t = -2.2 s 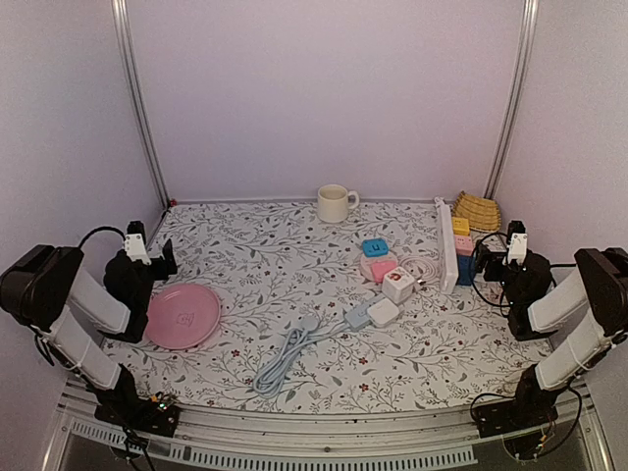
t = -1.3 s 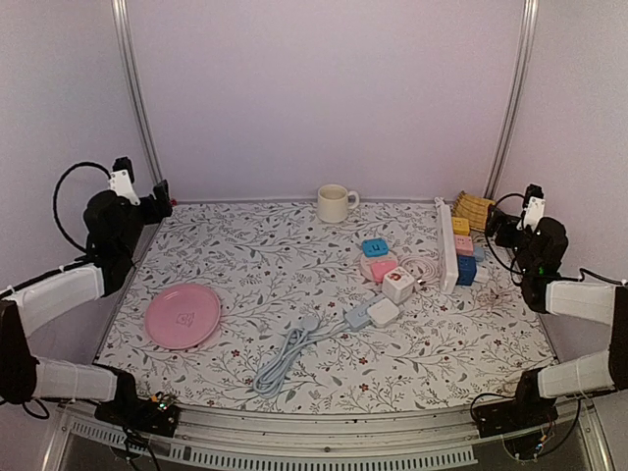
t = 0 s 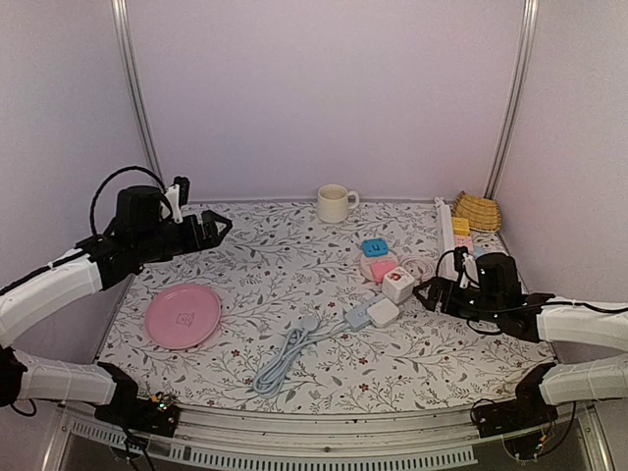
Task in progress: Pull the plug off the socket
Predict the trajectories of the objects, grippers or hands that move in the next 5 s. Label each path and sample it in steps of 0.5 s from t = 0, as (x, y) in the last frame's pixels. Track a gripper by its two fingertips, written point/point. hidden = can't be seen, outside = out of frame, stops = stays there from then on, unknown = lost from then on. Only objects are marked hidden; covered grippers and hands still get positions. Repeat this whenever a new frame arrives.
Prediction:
light blue power strip: (375, 307) (375, 307) (375, 307) (375, 307) (370, 304) (367, 302) (368, 304) (368, 304) (365, 307) stops
white cube plug adapter: (398, 285) (398, 285) (398, 285) (398, 285) (394, 281) (392, 280) (392, 281) (392, 281) (388, 284) (385, 285) (383, 285)
robot's left gripper: (203, 233)/(231, 225) (250, 268)/(280, 269) (300, 291)/(330, 296) (301, 299)/(331, 301) (298, 296)/(327, 301) (329, 293)/(355, 311) (341, 309)/(359, 327) (348, 315)/(357, 325) (344, 326)/(355, 336) stops
robot's right gripper: (414, 290)/(441, 298) (408, 312)/(430, 323) (410, 302)/(424, 316) (383, 307)/(394, 321) (379, 304)/(383, 313) (378, 299)/(382, 314) (380, 308)/(384, 323) (381, 305)/(384, 321) (380, 307)/(382, 319) (373, 309)/(375, 320) (372, 313)/(373, 318)

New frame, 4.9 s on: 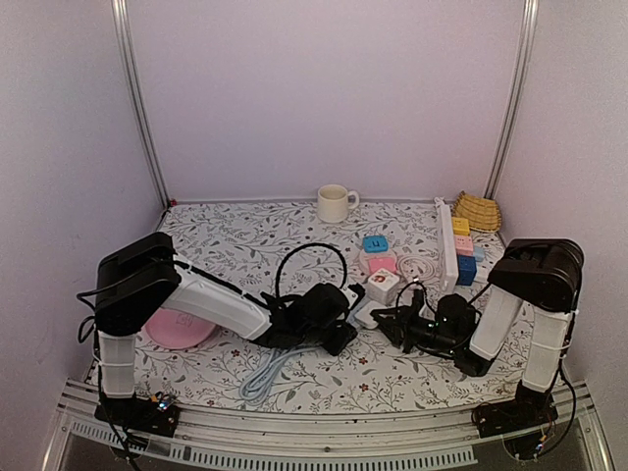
flat white plug adapter: (371, 314) (371, 311) (372, 307) (370, 307) (368, 305) (374, 293) (385, 276) (392, 284) hidden hidden (382, 375)
robot's left gripper: (342, 325)/(354, 334) (342, 326)/(354, 335) (345, 322)/(358, 330) (345, 324)/(358, 332) (346, 327)/(358, 335) (348, 328)/(361, 336) (348, 306)/(371, 319) (333, 292)/(357, 301) (306, 292)/(331, 299) (299, 294)/(325, 300) (304, 297)/(330, 304)
robot's right gripper: (372, 314)/(373, 318) (372, 314)/(372, 318) (373, 306)/(374, 310) (371, 306)/(372, 310) (363, 300)/(364, 305) (375, 296)/(377, 300) (389, 274)/(390, 278) (388, 303)/(393, 304) (392, 364)/(399, 361) (369, 383)/(392, 368) (362, 352)/(393, 339)

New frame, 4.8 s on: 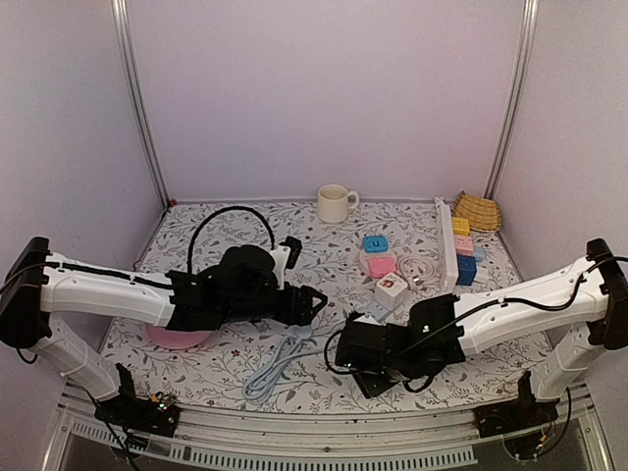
light blue power strip: (372, 316) (372, 316) (372, 316) (372, 316) (372, 316) (370, 317) (354, 327) (354, 325) (357, 321) (362, 316) (363, 314)
robot's left gripper: (299, 294)/(325, 300) (330, 290)/(357, 299) (349, 294)/(377, 307) (320, 317)/(347, 330) (315, 313)/(342, 327) (323, 313)/(349, 329) (330, 322)/(353, 338) (333, 332)/(349, 345) (336, 332)/(348, 342) (341, 330)/(353, 340) (344, 327)/(356, 338)
robot's right gripper: (359, 377)/(386, 361) (385, 312)/(416, 309) (391, 276)/(425, 277) (376, 281)/(409, 270) (376, 292)/(401, 277) (376, 293)/(394, 281) (357, 301)/(376, 288) (355, 302)/(374, 290) (357, 299)/(376, 287) (362, 297)/(382, 284) (364, 293)/(385, 279)

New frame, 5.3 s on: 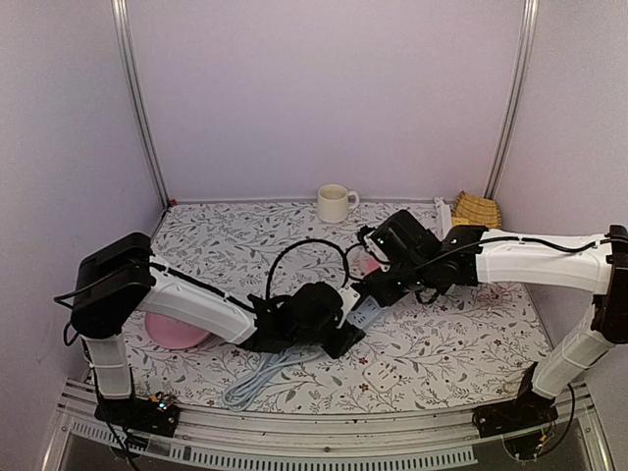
light blue power strip: (364, 313) (350, 314) (344, 315) (348, 315) (354, 316) (356, 314) (360, 311) (362, 311) (364, 310) (358, 314) (341, 323)
robot's left gripper: (347, 325)/(359, 336) (325, 323)/(348, 343) (326, 319)/(345, 337) (334, 326)/(345, 337) (338, 324)/(350, 335) (338, 326)/(350, 337) (344, 323)/(356, 334) (346, 321)/(358, 332) (345, 322)/(357, 333) (342, 328)/(353, 339) (322, 337)/(334, 347)
robot's right gripper: (365, 290)/(387, 275) (353, 291)/(374, 276) (351, 292)/(372, 277) (354, 296)/(375, 281) (360, 289)/(381, 276) (356, 293)/(378, 277) (360, 289)/(382, 272) (362, 285)/(384, 269) (364, 285)/(386, 269) (357, 286)/(379, 269) (361, 255)/(385, 245)

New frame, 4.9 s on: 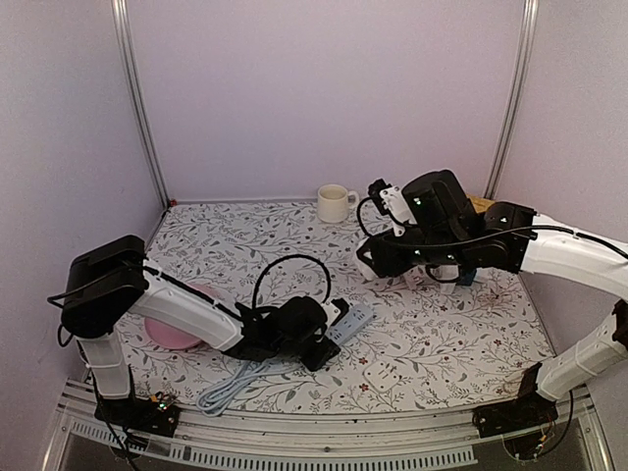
light blue power strip: (345, 327) (305, 296) (280, 276) (273, 267) (271, 265) stops
white cube plug adapter: (370, 259) (355, 324) (323, 369) (332, 379) (335, 377) (337, 375) (343, 370) (347, 366) stops
robot's left gripper: (324, 339)/(336, 349) (288, 311)/(302, 317) (267, 287)/(281, 289) (263, 278)/(276, 280) (259, 276)/(273, 278) (257, 257)/(284, 261) (244, 246)/(273, 249) (248, 268)/(279, 273) (246, 278)/(277, 282) (244, 275)/(275, 278) (244, 274)/(275, 277)
robot's right gripper: (360, 254)/(384, 243) (342, 321)/(360, 312) (308, 363)/(323, 355) (322, 366)/(344, 359) (339, 347)/(367, 337) (330, 366)/(351, 352) (347, 360)/(362, 352) (367, 307)/(391, 303) (389, 241)/(413, 244) (363, 228)/(391, 228) (362, 245)/(389, 242)

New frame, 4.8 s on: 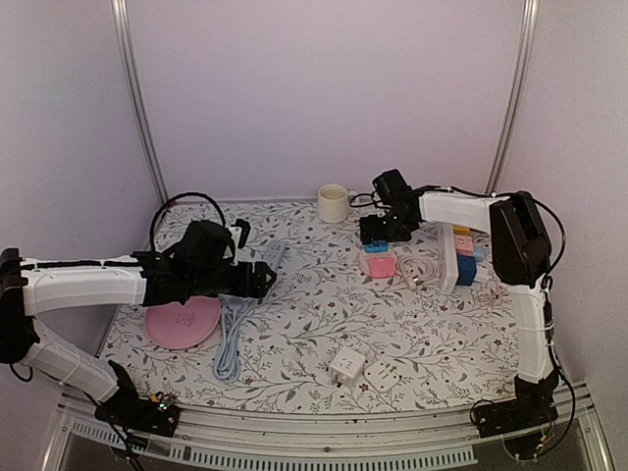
bright blue plug adapter: (375, 243) (372, 245) (351, 255) (314, 268) (300, 268) (294, 269) (298, 261) (336, 295) (395, 340) (417, 358) (420, 361)
round pale pink socket: (378, 261) (375, 262) (356, 274) (319, 291) (307, 293) (301, 298) (289, 298) (275, 290) stops
bright pink plug adapter: (382, 266) (380, 267) (362, 279) (328, 296) (316, 300) (310, 307) (300, 311) (285, 304) (281, 302) (281, 302) (286, 305)
robot's left gripper: (244, 275)/(275, 278) (246, 275)/(276, 277) (262, 297)/(287, 293) (274, 305)/(294, 294) (279, 304)/(295, 294) (285, 295)/(291, 290) (275, 300)/(280, 296) (260, 290)/(266, 286) stops
robot's right gripper: (363, 238)/(391, 236) (362, 245)/(384, 242) (343, 257)/(366, 254) (298, 266)/(322, 263) (285, 266)/(309, 264) (281, 270)/(305, 270) (279, 254)/(303, 253) (323, 296)/(347, 293) (390, 342)/(414, 340) (407, 355)/(436, 358) (399, 343)/(433, 344)

